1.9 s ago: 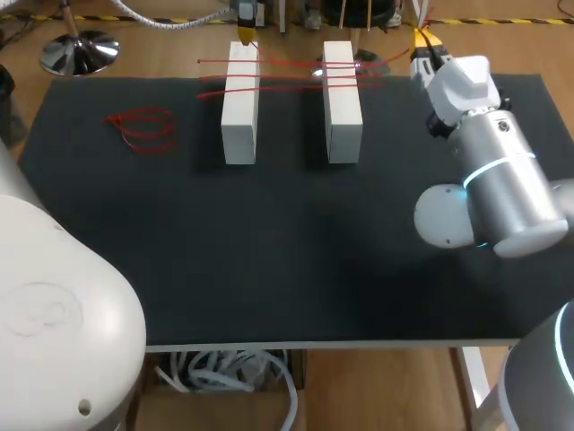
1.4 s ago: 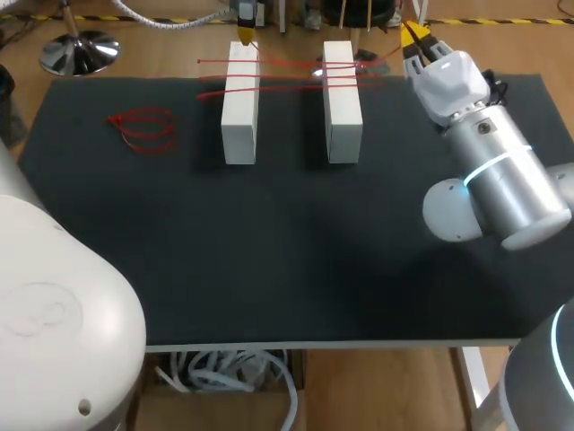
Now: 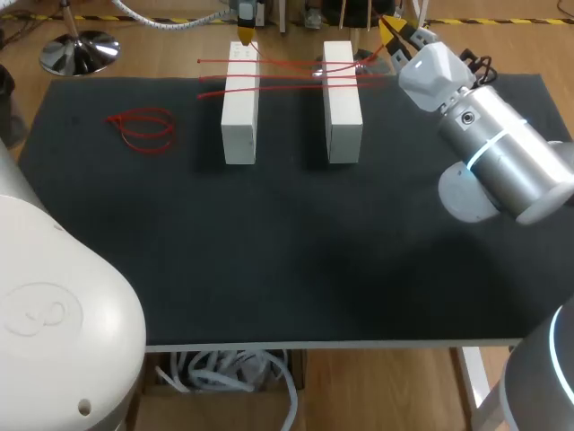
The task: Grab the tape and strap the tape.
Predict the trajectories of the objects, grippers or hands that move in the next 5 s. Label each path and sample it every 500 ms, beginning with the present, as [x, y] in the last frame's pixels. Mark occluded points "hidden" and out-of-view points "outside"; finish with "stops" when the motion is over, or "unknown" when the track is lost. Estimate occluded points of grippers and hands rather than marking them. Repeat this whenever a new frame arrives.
red zip tie: [323, 53] [319, 50] [314, 47] [309, 46] [308, 49] [308, 48] [303, 42] stops
robot's right gripper: [388, 24] [376, 18] [358, 8] [343, 13] [343, 21] [342, 14] [329, 1] [326, 5] [335, 12] stops

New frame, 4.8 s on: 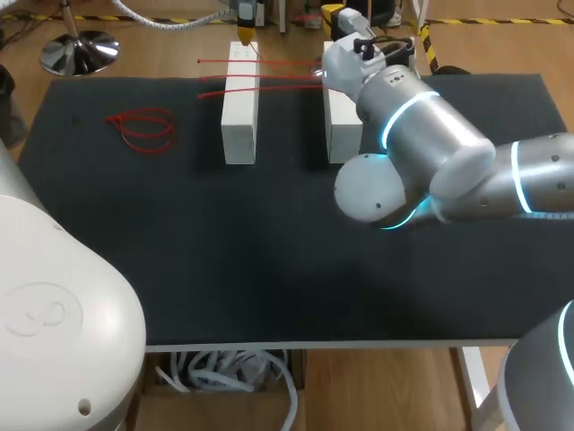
red zip tie: [302, 46] [301, 46] [299, 47] [297, 49] [294, 50] [293, 51] [291, 51] stops
robot's right gripper: [328, 13] [326, 12] [319, 16] [311, 20] [301, 26] [300, 28] [292, 28] [287, 30] stops

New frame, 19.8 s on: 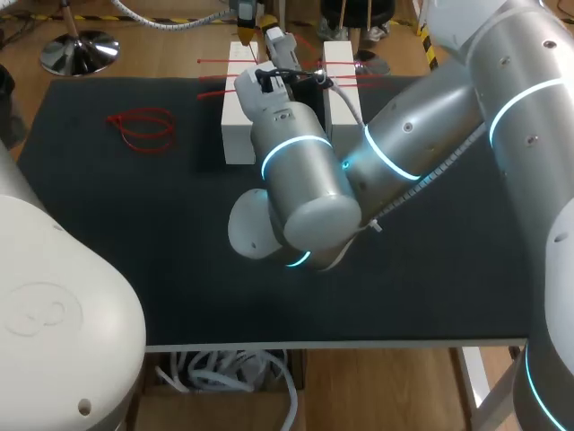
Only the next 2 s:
robot's right gripper: [270, 34] [285, 38] [336, 33] [356, 25] [355, 24]

